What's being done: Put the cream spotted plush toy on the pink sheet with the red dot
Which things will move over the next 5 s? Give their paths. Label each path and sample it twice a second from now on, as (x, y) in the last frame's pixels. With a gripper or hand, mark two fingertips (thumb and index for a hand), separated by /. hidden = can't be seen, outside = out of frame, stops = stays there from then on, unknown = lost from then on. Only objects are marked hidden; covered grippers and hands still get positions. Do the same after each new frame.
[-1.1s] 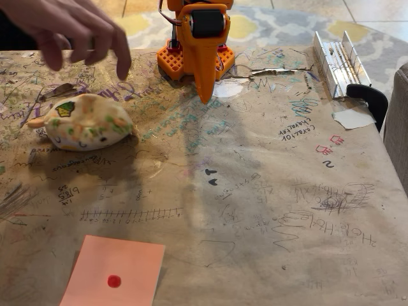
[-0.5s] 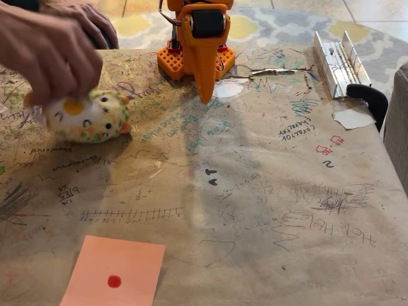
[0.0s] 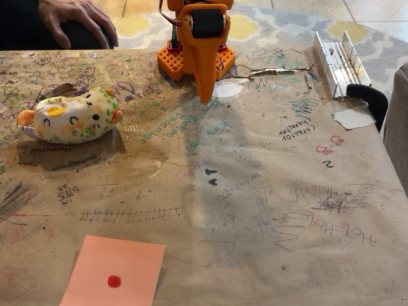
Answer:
cream spotted plush toy: (73, 118) (73, 118) (73, 118) (73, 118) (73, 118) (74, 118) (75, 118) (78, 119) (107, 81) (180, 3) hidden
orange robot gripper: (205, 103)/(205, 99) (205, 103)/(205, 99) (212, 102)/(214, 98) (155, 110)/(165, 103) (109, 121)/(111, 105) (98, 130)/(97, 107) (86, 138)/(83, 109) (87, 140)/(84, 116) (83, 125)/(81, 113) outside outside
human hand on the right: (67, 47)/(106, 48) (59, 40)/(99, 42) (59, 41)/(99, 42) (58, 41)/(98, 42) (56, 40)/(97, 42) stops

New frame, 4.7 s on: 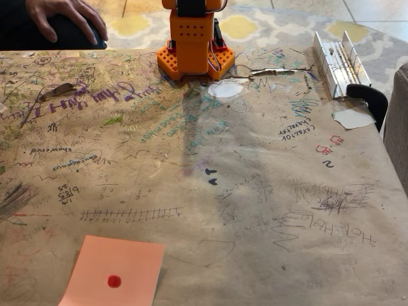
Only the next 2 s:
orange robot gripper: outside outside (66, 69)/(83, 46) (168, 100)/(202, 87) (166, 103)/(168, 98)

